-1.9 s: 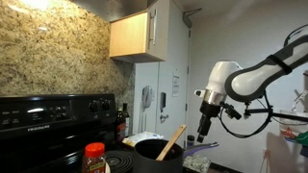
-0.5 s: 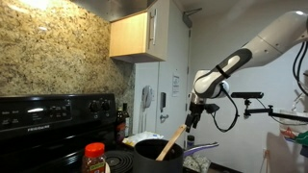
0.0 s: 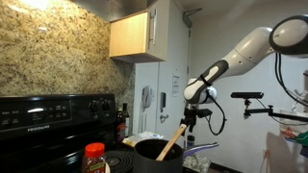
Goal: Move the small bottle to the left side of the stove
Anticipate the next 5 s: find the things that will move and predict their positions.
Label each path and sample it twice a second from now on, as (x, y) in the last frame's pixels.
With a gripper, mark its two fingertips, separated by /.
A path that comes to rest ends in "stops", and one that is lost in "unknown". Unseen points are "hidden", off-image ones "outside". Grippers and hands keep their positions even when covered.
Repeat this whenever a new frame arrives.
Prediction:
small bottle with purple label: (191, 144) (191, 144) (191, 144) (191, 144) (191, 144) (191, 144) (191, 144) (191, 144) (191, 144) (190, 143) (187, 125)
gripper: (190, 132)/(183, 135) (192, 137)/(183, 139) (193, 136)/(185, 138) (188, 140)/(182, 141) (187, 142)/(184, 143) (188, 139)/(182, 141) (191, 137)/(185, 141) (194, 139)/(188, 143) (195, 142)/(190, 145) (194, 142)/(191, 144) (190, 124)/(187, 126)

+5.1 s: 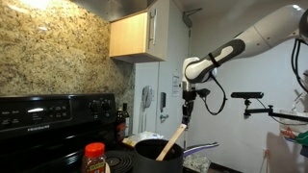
small bottle with purple label: (186, 120) (172, 112) (158, 105) (157, 107) (157, 110) (147, 124) (116, 168) hidden hidden hidden hidden
gripper: (189, 118)/(186, 121) (178, 105)/(178, 109) (161, 100)/(162, 104) (158, 101)/(159, 105) (160, 104)/(162, 108) (152, 116)/(154, 122) (118, 166)/outside outside outside outside outside

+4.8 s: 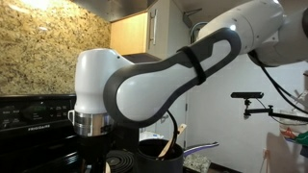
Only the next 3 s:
gripper: outside outside outside (97, 165)/outside (129, 129)/(115, 148) (179, 101)/(167, 108) (196, 108)/(184, 112)

